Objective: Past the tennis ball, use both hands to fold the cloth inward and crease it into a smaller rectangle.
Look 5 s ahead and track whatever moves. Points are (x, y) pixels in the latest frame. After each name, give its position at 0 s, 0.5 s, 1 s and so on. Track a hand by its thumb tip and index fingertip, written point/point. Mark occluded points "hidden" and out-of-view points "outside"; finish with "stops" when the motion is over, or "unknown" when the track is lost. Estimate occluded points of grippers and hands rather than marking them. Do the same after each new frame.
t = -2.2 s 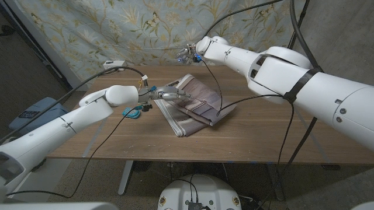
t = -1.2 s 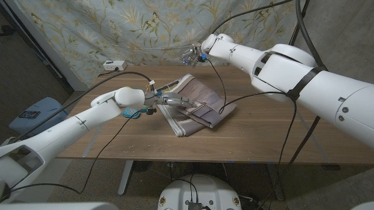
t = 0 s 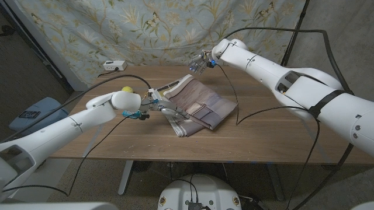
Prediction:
mauve patterned cloth: (194, 104) (196, 104) (197, 103) (198, 103) (199, 103) (199, 103) stops
right robot hand: (191, 69)/(188, 66) (191, 69)/(186, 65) (191, 74)/(187, 70) (191, 77)/(187, 75) (191, 79)/(188, 77) (191, 80)/(188, 80) (192, 81)/(190, 80) (192, 83)/(190, 80) (193, 82)/(191, 80) (195, 81)/(193, 79) (198, 80)/(200, 77)

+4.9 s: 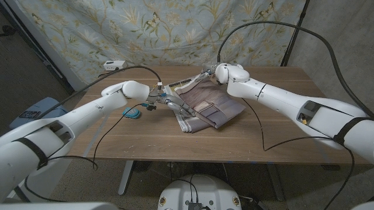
right robot hand: (197, 80)/(199, 77) (201, 81)/(204, 78) (205, 83)/(207, 81) (206, 88)/(208, 85) (206, 91)/(209, 89) (204, 94)/(208, 91) (202, 94)/(206, 91) (201, 92)/(207, 90) (205, 89)/(212, 86) (212, 90)/(219, 87) (217, 96)/(224, 92)

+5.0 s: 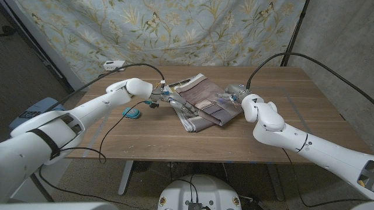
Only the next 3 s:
left robot hand: (184, 107)/(198, 113) (184, 107)/(198, 113) (184, 107)/(198, 113) (183, 108)/(197, 114) (180, 109)/(195, 114) (177, 108)/(192, 114) (176, 107)/(190, 112)
right robot hand: (217, 96)/(224, 92) (214, 101)/(222, 97) (211, 106)/(219, 102) (209, 104)/(217, 100) (205, 102)/(213, 97) (200, 96)/(209, 92) (197, 93)/(207, 89)

